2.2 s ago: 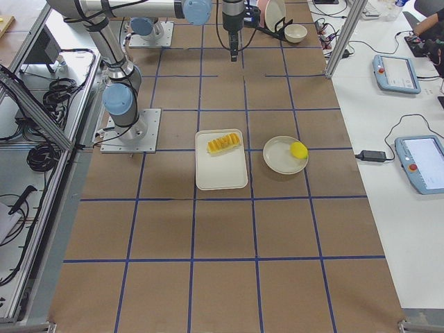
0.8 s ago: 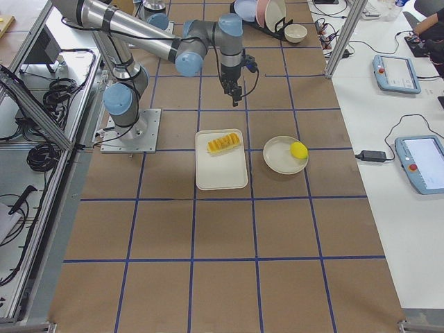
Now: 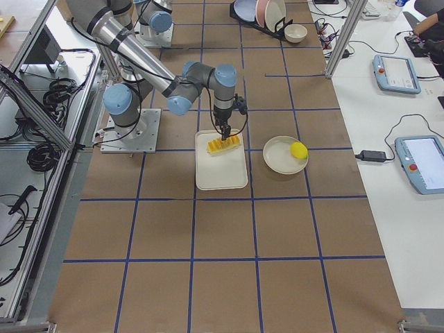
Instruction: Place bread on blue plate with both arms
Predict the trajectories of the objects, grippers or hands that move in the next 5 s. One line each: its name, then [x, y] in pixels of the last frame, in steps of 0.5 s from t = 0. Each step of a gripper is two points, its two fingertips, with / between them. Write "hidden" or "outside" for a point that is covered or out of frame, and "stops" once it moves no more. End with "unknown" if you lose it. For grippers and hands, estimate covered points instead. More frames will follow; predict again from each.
yellow ridged bread: [224, 143] [224, 143] [224, 139] [223, 126] [223, 112] [221, 94] [218, 58] [225, 53] [233, 53] [243, 57] [249, 61]
blue plate: [247, 9] [247, 9] [245, 8] [238, 6] [232, 4] [228, 7] [235, 26] [241, 47] [245, 66] [244, 70] [244, 71]
robot's left gripper: outside [249, 1]/[249, 4] [248, 1]/[248, 1] outside outside outside [232, 15]/[232, 15] [243, 40]/[243, 41] [247, 54]/[247, 54] [253, 36]/[253, 41] [242, 2]/[242, 9]
robot's right gripper: [218, 126]/[224, 140] [220, 134]/[225, 148] [221, 137]/[226, 151] [223, 142]/[226, 148] [229, 131]/[230, 133] [221, 96]/[222, 98] [219, 58]/[219, 60] [226, 51]/[226, 53] [235, 55]/[235, 57] [244, 59]/[244, 61] [250, 60]/[251, 62]

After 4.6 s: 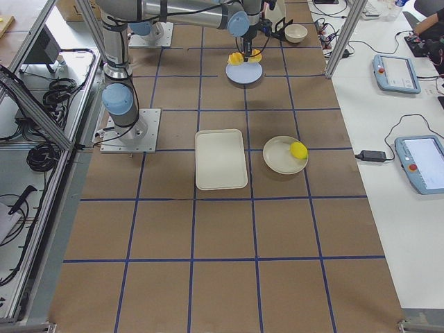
yellow ridged bread: [245, 58] [250, 62] [253, 65] [249, 66] [248, 71] stops
robot's left gripper: [252, 28]/[252, 34] outside/[239, 4] outside stops
robot's right gripper: [245, 59]/[246, 61] [252, 61]/[252, 63] [252, 68]/[253, 70] [248, 67]/[248, 69] [246, 65]/[248, 71] [251, 55]/[255, 66] [280, 47]/[282, 59] [286, 48]/[288, 60] [249, 48]/[249, 60] [234, 49]/[235, 63] [240, 43]/[242, 57]

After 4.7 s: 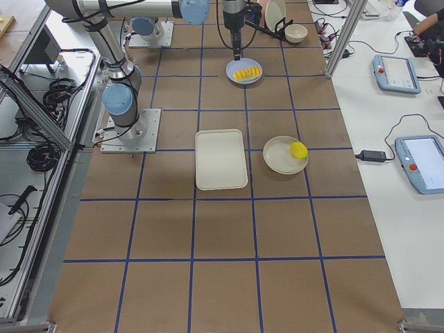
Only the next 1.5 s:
robot's right gripper: [236, 46]/[238, 60] [242, 43]/[245, 56] [244, 48]/[246, 61] [244, 51]/[246, 64]

